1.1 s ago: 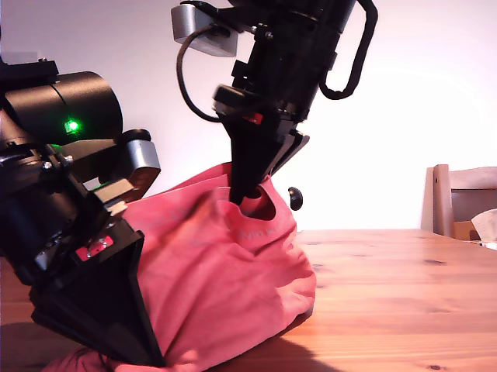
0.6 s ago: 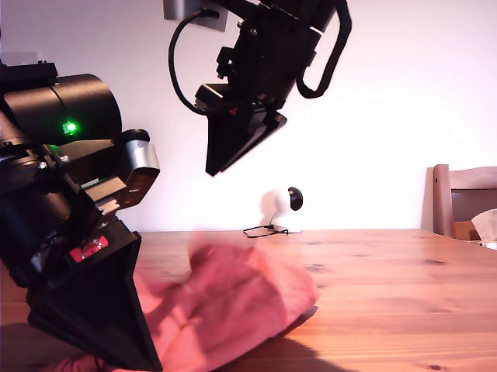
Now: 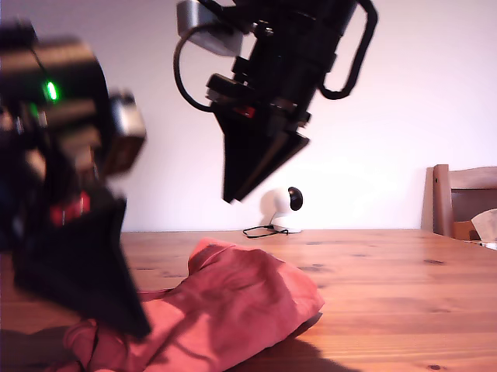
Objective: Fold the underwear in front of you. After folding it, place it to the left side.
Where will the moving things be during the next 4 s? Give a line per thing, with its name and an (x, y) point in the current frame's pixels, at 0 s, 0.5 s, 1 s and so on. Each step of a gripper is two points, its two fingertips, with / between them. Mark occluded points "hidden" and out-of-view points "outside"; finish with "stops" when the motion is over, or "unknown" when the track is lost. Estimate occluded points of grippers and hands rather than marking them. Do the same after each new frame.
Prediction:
coral pink underwear: (202, 315) (202, 315) (202, 315) (106, 293) (11, 270) (23, 271) stops
robot's left gripper: (142, 349)/(142, 349) (204, 227)/(205, 227) (231, 279)/(232, 279) (177, 302)/(177, 302) outside (49, 212)/(49, 212) (106, 136)/(106, 136) (94, 133)/(94, 133) outside
robot's right gripper: (226, 199)/(234, 197) (268, 206)/(268, 206) (281, 185)/(281, 185) (290, 188)/(291, 188) (306, 191)/(307, 191) (275, 164)/(276, 164) (265, 150)/(266, 150) (321, 103)/(321, 103) outside

